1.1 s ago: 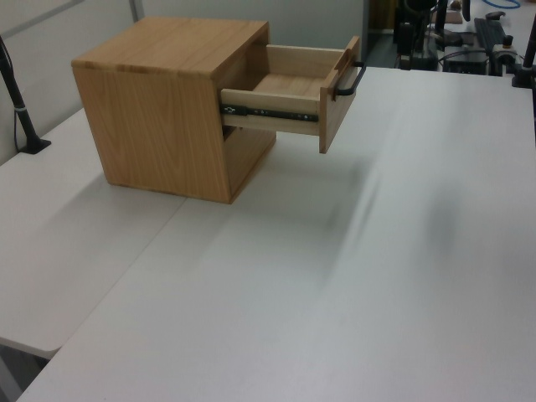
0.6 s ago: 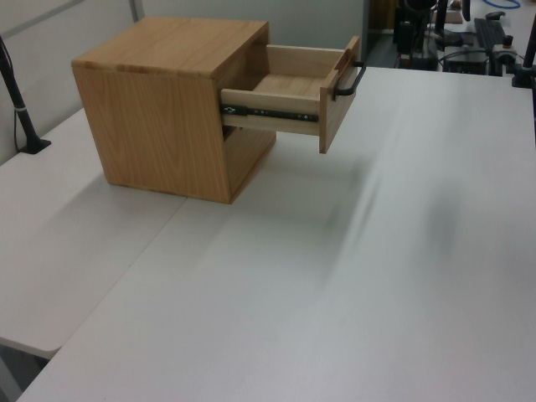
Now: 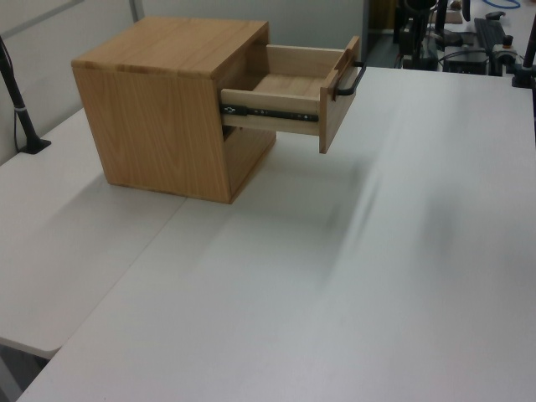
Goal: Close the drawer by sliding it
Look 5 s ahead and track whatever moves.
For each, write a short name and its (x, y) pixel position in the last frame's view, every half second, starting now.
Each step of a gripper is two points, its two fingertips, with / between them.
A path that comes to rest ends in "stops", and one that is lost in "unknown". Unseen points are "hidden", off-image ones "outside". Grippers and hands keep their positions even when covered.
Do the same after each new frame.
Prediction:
wooden drawer with black handle: (295, 92) (295, 92) (289, 91) (284, 90) (284, 90) (284, 90) (284, 90) (283, 90) (265, 89) (234, 85) (211, 83)
gripper: (414, 59)/(407, 69) (406, 74)/(405, 76) (364, 88)/(363, 89) (363, 88)/(363, 89) (363, 88)/(363, 89) (363, 92)/(362, 93) (364, 81)/(363, 82) (361, 84)/(360, 85) (329, 85)/(328, 86) (299, 81)/(298, 82) (272, 81)/(270, 81)

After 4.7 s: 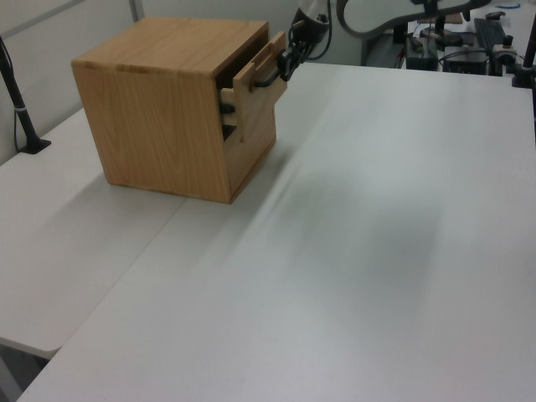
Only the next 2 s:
wooden drawer with black handle: (219, 84) (204, 82) stops
gripper: (284, 79)/(283, 80) (266, 79)/(264, 80) (265, 77)/(263, 78) (312, 69)/(308, 72) (374, 53)/(357, 66)

